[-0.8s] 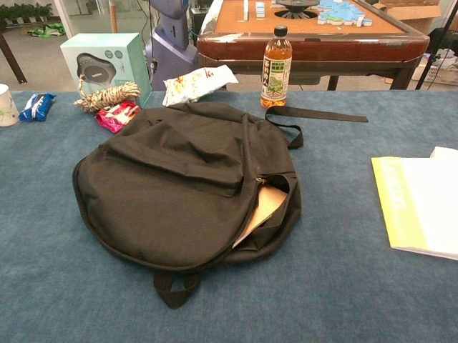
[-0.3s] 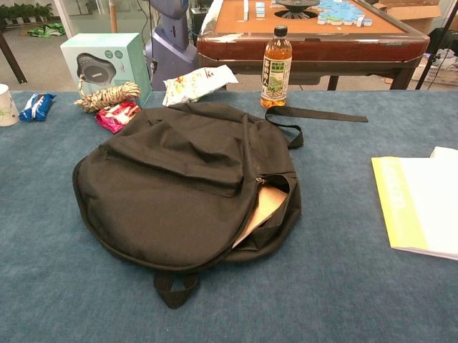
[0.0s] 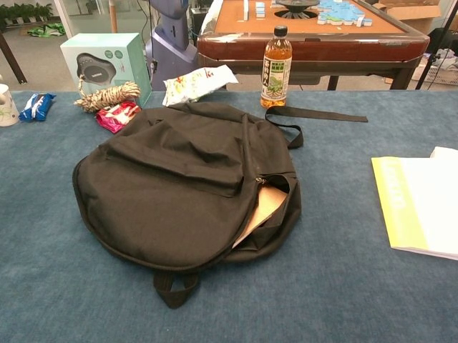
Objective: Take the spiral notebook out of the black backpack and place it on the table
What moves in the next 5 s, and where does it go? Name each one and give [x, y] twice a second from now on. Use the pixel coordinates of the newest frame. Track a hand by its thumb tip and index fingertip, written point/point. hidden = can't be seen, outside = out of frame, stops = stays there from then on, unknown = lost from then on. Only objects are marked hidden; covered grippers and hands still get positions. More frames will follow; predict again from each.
black backpack: [188, 185] [188, 185] [188, 185] [190, 186] [193, 184] [191, 179] [190, 173] [191, 169] [192, 166] stops
left robot hand: outside [56, 179]/[93, 146] [76, 200]/[119, 149] [101, 213]/[142, 164] [113, 179]/[121, 175] [103, 142]/[113, 133] [106, 113]/[117, 101] [129, 101]/[137, 91] [135, 97]/[143, 88] stops
right robot hand: outside outside outside outside outside outside outside [390, 190]/[359, 167] [294, 210]/[270, 192] [254, 232]/[229, 203] [246, 246]/[219, 214]

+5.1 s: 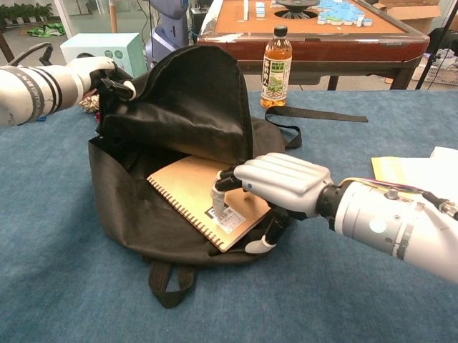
black backpack: [191, 164] [190, 163] [186, 160] [184, 158] [183, 155] [182, 149] [180, 150] [179, 157] [179, 161] [176, 164] [170, 182]
brown spiral notebook: [215, 198] [213, 198] [207, 190] [202, 180] [201, 166] [195, 150] [197, 130] [289, 113] [347, 116] [313, 124] [278, 131]
left robot hand: [132, 99]/[140, 89] [130, 99]/[137, 89] [125, 98]/[133, 88] [122, 96]/[129, 87] [120, 92]/[128, 83] [117, 87]/[125, 78] [116, 87]/[124, 79] [117, 92]/[125, 83] [113, 93]/[121, 85] [108, 85]/[114, 81] [118, 64]/[108, 81]
right robot hand: [245, 249]/[218, 216] [238, 252]/[205, 210] [222, 238]/[194, 207] [208, 220]/[187, 200] [200, 193]/[189, 185] [197, 157]/[190, 149] [219, 93]/[213, 87] [322, 41]/[318, 33] [388, 33]/[375, 17] [384, 55]/[365, 2] [405, 32]/[401, 0]

